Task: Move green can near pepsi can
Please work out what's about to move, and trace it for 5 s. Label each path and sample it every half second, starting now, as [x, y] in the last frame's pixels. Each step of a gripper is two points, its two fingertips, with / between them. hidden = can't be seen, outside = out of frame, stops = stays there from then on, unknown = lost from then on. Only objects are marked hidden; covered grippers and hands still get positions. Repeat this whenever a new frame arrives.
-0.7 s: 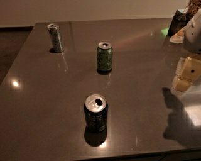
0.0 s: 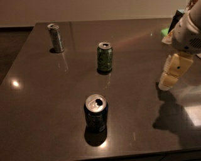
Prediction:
green can: [105, 57] [105, 57] [105, 57] [105, 57] [105, 57] [105, 57] [105, 57] [105, 57] [106, 59] [108, 64] [108, 73]
robot gripper: [163, 88]/[164, 74] [146, 78]/[149, 64] [129, 67]/[134, 55] [119, 64]/[126, 52] [106, 64]/[114, 50] [104, 61]/[110, 47] [101, 58]/[105, 45] [101, 59]/[104, 47] [104, 61]/[104, 48] [109, 67]/[104, 52] [110, 76]/[102, 60]

